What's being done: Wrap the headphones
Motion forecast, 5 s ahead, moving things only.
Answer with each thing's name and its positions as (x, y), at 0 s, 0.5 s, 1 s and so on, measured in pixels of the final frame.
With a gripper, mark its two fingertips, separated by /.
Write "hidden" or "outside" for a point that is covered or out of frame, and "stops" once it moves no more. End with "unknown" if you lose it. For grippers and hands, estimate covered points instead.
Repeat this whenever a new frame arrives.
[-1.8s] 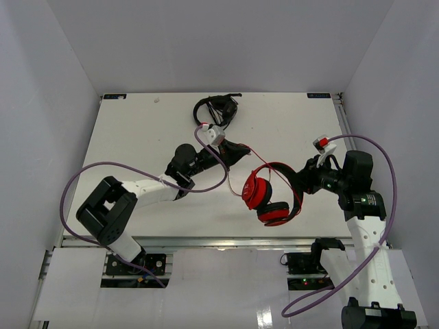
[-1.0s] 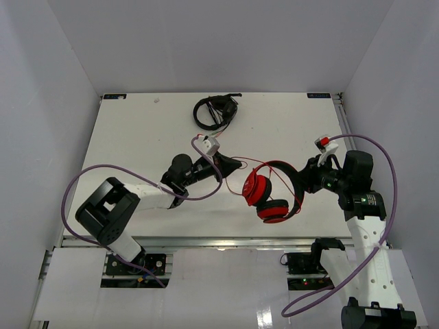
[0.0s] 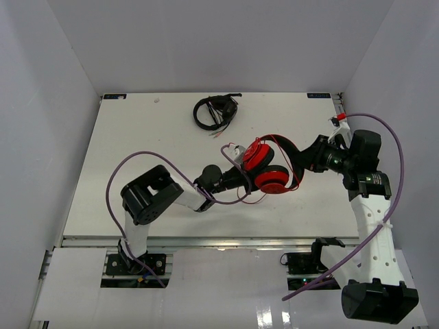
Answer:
red headphones with cable: (273, 164) (277, 149) (280, 144) (282, 141) (299, 131) (302, 143) (294, 158) (283, 175) (273, 189) (269, 189) (269, 183)
robot's left gripper: (275, 180)/(275, 180) (284, 186)/(285, 188) (289, 193)/(291, 196) (288, 208)/(288, 208) (285, 218)/(285, 218) (281, 239)/(281, 239) (277, 233)/(277, 233) (285, 187)/(285, 187) (263, 165)/(263, 165) (246, 168)/(246, 168) (241, 174)/(243, 178)
robot's right gripper: (291, 156)/(292, 156) (294, 142)/(295, 142) (298, 138)/(299, 138) (301, 136)/(302, 136) (322, 133)/(323, 134) (328, 149)/(329, 150) (323, 157)/(325, 157) (312, 162)/(314, 162) (292, 173)/(293, 172) (284, 172)/(285, 171) (282, 163)/(283, 162)

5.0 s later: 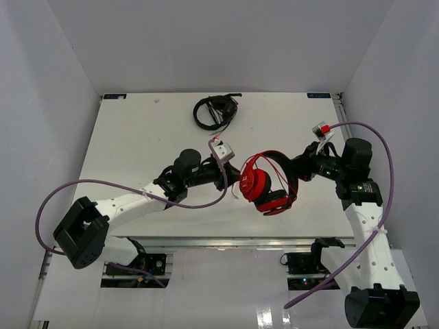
red headphones with cable: (269, 183) (271, 177) (272, 176) (272, 177) (272, 173) (278, 161) (282, 158) (279, 161) (274, 166) (268, 175) (266, 182)
robot's left gripper: (241, 173)/(244, 177) (238, 177)/(244, 187) (222, 188)/(230, 203) (230, 183)/(241, 201) (252, 190)/(252, 190) (263, 208)/(264, 210) (265, 209)/(266, 209) (279, 218)/(279, 218) (279, 221)/(279, 221) (281, 196)/(281, 196) (264, 178)/(265, 179)
robot's right gripper: (282, 164)/(283, 163) (284, 157)/(285, 156) (286, 157)/(287, 156) (286, 158)/(287, 157) (287, 158)/(288, 157) (295, 154)/(296, 154) (305, 162)/(306, 162) (306, 161)/(308, 161) (303, 164)/(304, 164) (293, 168)/(294, 168) (287, 171)/(288, 171)

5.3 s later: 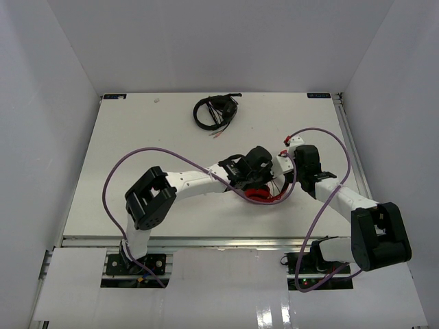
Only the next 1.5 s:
robot's left gripper: (265, 177)/(266, 179) (259, 172)/(266, 185) (237, 160)/(252, 178) (188, 188)/(205, 204)
robot's right gripper: (284, 172)/(285, 172) (278, 174)/(284, 172) (278, 167)/(298, 160) (287, 171)/(309, 164)

